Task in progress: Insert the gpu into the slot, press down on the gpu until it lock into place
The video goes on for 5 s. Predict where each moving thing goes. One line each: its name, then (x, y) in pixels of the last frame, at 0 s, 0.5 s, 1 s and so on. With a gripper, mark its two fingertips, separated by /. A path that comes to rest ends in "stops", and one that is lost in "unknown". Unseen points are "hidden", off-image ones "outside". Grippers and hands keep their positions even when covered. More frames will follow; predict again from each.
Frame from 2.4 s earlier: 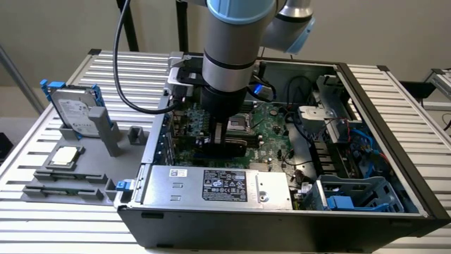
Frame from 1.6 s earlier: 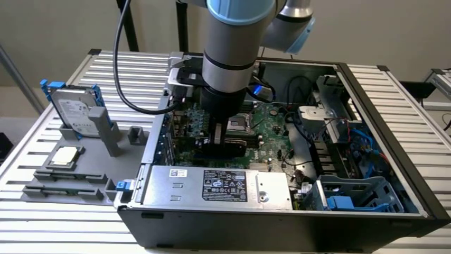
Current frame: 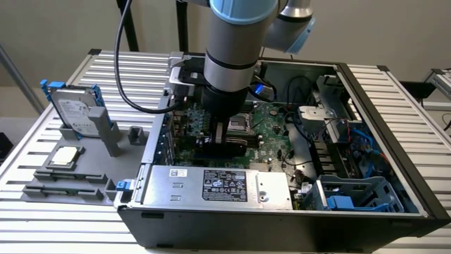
gripper: (214, 140)/(214, 146) (214, 140)/(213, 146) (213, 140)/(213, 146) (213, 141)/(213, 147) (213, 142)/(213, 148) (213, 143)/(213, 149) (213, 143)/(213, 149) (213, 140)/(213, 147) (213, 132)/(213, 141) (213, 128)/(213, 135) (211, 131)/(211, 131)

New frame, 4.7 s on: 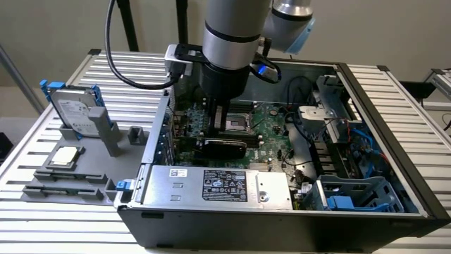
gripper: (213, 130)/(213, 133) (209, 131)/(209, 131) (202, 130)/(202, 130) (196, 129)/(196, 130) (186, 128)/(186, 129) (183, 129)/(183, 129) (181, 129)/(181, 129) stops

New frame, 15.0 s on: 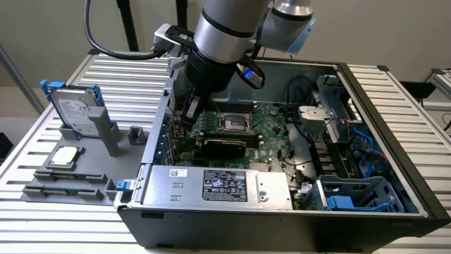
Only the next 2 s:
gripper: (187, 125)/(187, 125) (194, 126)/(194, 126) (203, 127)/(203, 128) (212, 128)/(212, 128) (220, 129)/(220, 129)

